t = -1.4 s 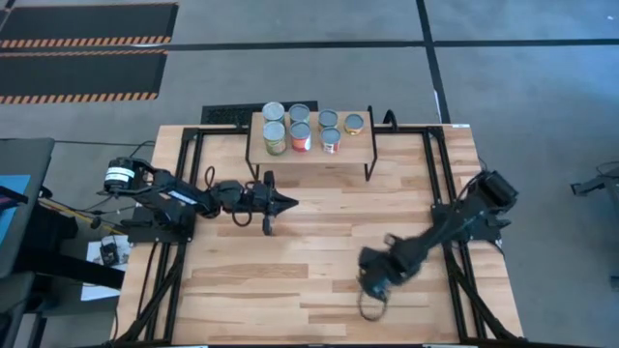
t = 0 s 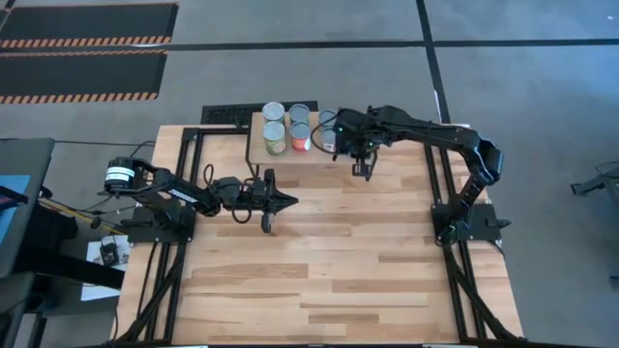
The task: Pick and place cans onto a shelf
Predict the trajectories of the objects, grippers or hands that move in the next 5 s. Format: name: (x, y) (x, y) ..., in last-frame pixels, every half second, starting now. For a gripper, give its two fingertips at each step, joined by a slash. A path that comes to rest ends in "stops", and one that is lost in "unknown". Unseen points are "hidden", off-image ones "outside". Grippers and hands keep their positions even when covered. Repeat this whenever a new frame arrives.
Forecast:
robot's left gripper: (298, 200)/(298, 200) (298, 203)/(298, 203) (298, 202)/(298, 202) (298, 202)/(298, 202) (298, 203)/(298, 203) (298, 204)/(298, 204) (297, 204)/(297, 204) (297, 204)/(297, 204) (297, 201)/(297, 201) (281, 198)/(281, 198) (258, 192)/(258, 192)
robot's right gripper: (354, 153)/(354, 151) (356, 150)/(357, 146) (357, 150)/(357, 146) (357, 150)/(357, 146) (356, 152)/(357, 144) (349, 135)/(349, 134) (338, 158)/(338, 157) (348, 177)/(348, 176) (369, 177)/(370, 176) (380, 177)/(380, 176) (383, 177)/(383, 176)

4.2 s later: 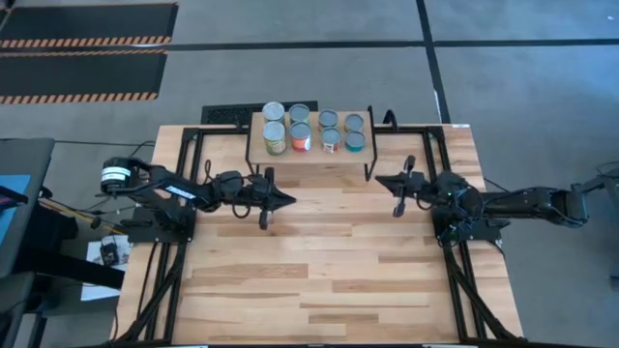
robot's left gripper: (297, 200)/(297, 200) (269, 195)/(269, 195) (253, 188)/(253, 188) (241, 185)/(241, 185) stops

